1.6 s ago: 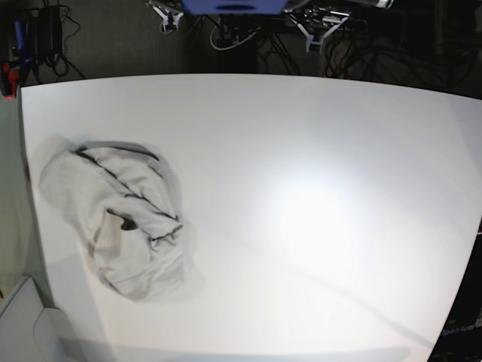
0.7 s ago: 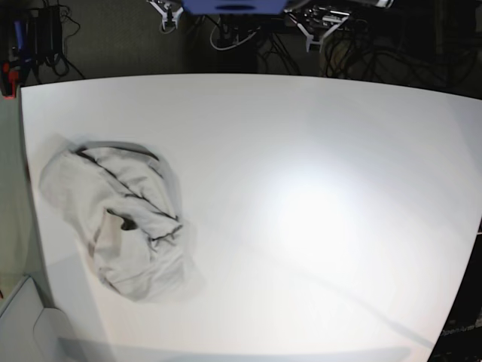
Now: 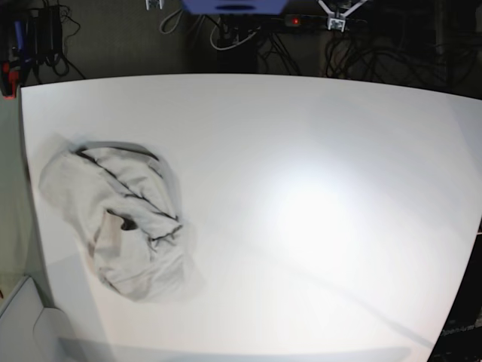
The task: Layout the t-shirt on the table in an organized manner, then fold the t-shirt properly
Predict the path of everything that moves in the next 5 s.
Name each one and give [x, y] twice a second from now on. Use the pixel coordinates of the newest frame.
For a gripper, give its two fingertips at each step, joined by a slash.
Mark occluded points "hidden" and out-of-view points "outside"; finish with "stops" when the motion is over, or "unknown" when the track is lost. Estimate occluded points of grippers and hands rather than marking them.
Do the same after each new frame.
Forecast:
grey t-shirt: [119, 218] [119, 218] [119, 218] [119, 218] [119, 218] [119, 218] [119, 218] [119, 218] [118, 220] [124, 233] [173, 260]
robot's left gripper: [330, 4]/[329, 4] [339, 15]/[339, 15] [397, 80]/[397, 80] [419, 114]/[404, 115] [418, 121]/[401, 122] [428, 115]/[410, 119] [427, 116]/[410, 119] [428, 118]/[411, 122] [428, 119]/[411, 123] [428, 117]/[411, 120] [440, 115]/[423, 120]
robot's right gripper: outside [140, 11]/[138, 11] [114, 68]/[109, 69] [115, 150]/[94, 151] [133, 231]/[113, 234] [128, 230]/[110, 234] [130, 226]/[113, 229] [137, 230]/[121, 233] [136, 253]/[135, 253] outside outside

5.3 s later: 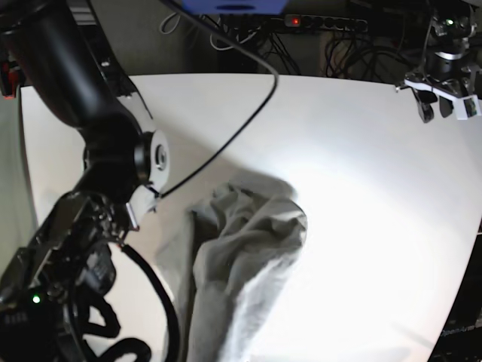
grey t-shirt: [227, 276] [204, 256] [193, 242] [186, 238] [183, 236] [183, 236] [184, 237] [192, 240] [218, 248] [280, 253] [338, 241]
robot's left gripper: [440, 116]/[423, 120] [439, 115]/[423, 119] [441, 117]/[424, 121] [449, 216]/[423, 225] [334, 226]/[307, 229] [301, 215]/[275, 217] [286, 217]/[285, 217] [311, 291]/[310, 291] outside outside outside
robot's right gripper: outside outside [68, 226]/[65, 226] [82, 190]/[60, 189] [68, 178]/[47, 175] [69, 180]/[48, 177] [74, 181]/[53, 178] [73, 180]/[52, 178] [86, 179]/[64, 178] [85, 182]/[64, 181] [85, 186]/[63, 184]

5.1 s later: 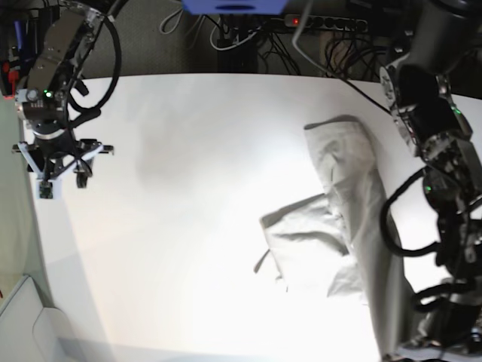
grey t-shirt: [349, 238] [324, 238] [309, 237] [309, 234] stops
robot's left gripper: outside outside outside [379, 330]/[333, 330] [480, 225]/[444, 235] outside outside outside stops
robot's right gripper: [85, 185]/[63, 184] [83, 182]/[62, 181] [89, 178]/[67, 177] [213, 155]/[191, 165] [306, 134]/[286, 149] [319, 113]/[302, 127] [317, 127]/[300, 140] [339, 109]/[325, 123] [343, 106]/[329, 121] [341, 118]/[327, 133] [333, 129]/[319, 143]

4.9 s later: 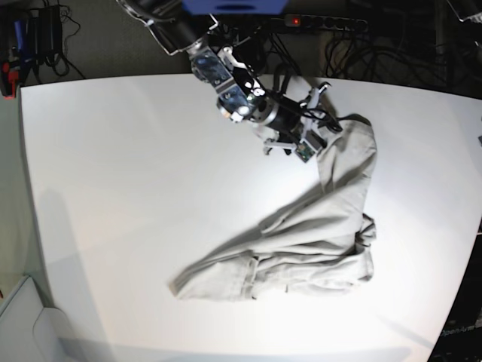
grey t-shirt: [310, 232] [308, 233] [301, 235] [258, 222] [217, 213] [224, 216] [224, 216] [223, 216] [217, 221] [233, 227] [268, 231]
robot's left gripper: outside outside outside outside/[469, 183] [455, 179]/[415, 191] [374, 188]/[329, 188] [294, 174]/[251, 161] [265, 176]/[225, 158] [259, 170]/[251, 166] [323, 189]/[322, 188] [399, 253]/[398, 252]
robot's right gripper: [333, 129]/[319, 143] [323, 135]/[322, 136] [287, 166]/[286, 167] [157, 192]/[155, 192] [99, 193]/[98, 193] [141, 206]/[139, 206] [140, 211]/[138, 212] [128, 220]/[126, 221] [114, 231]/[112, 231] [69, 262]/[67, 262] [67, 299]/[65, 299]

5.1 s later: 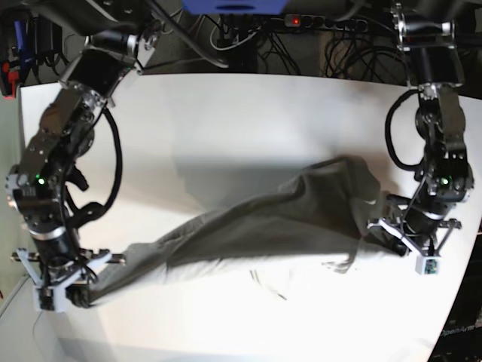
grey t-shirt: [275, 232] [275, 228] [275, 225] [275, 225] [278, 222] [295, 210] [328, 193] [359, 178] [365, 174] stops
robot's left gripper: [396, 253]/[395, 253] [398, 239]/[378, 239] [388, 205]/[345, 198] [347, 171]/[308, 171] [333, 177]/[317, 179] [374, 181]/[373, 181] [448, 155]/[446, 155] outside outside/[465, 155] outside/[468, 151] outside/[467, 130]
robot's right gripper: [84, 303]/[82, 302] [108, 287]/[97, 286] [100, 267]/[72, 267] [108, 234]/[82, 235] [109, 229]/[83, 230] [110, 231]/[83, 232] [122, 240]/[95, 242] [147, 238]/[119, 242] [267, 202]/[236, 223] [306, 202]/[279, 223] [311, 208]/[286, 228]

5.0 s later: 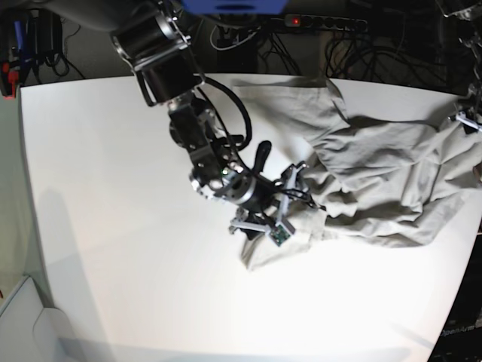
grey t-shirt: [365, 174] [365, 174] [366, 174] [349, 180] [320, 191] [291, 201] [288, 202] stops
robot's left gripper: outside/[467, 130] [474, 132]/[456, 138] [470, 128]/[451, 134] [470, 128]/[451, 134] [470, 136]/[452, 143] [453, 172]/[432, 177] [428, 196]/[405, 198] [425, 203]/[389, 207] [431, 191]/[393, 197] [466, 179]/[430, 187] [429, 188]/[392, 192]
robot's right gripper: [311, 208]/[286, 228] [312, 210]/[287, 229] [310, 214]/[286, 233] [294, 228]/[293, 229] [204, 295]/[203, 295] [197, 320]/[196, 320] [188, 297]/[160, 297] [173, 283]/[144, 285] [176, 256]/[142, 260] [248, 160]/[215, 170] [241, 151]/[208, 161]

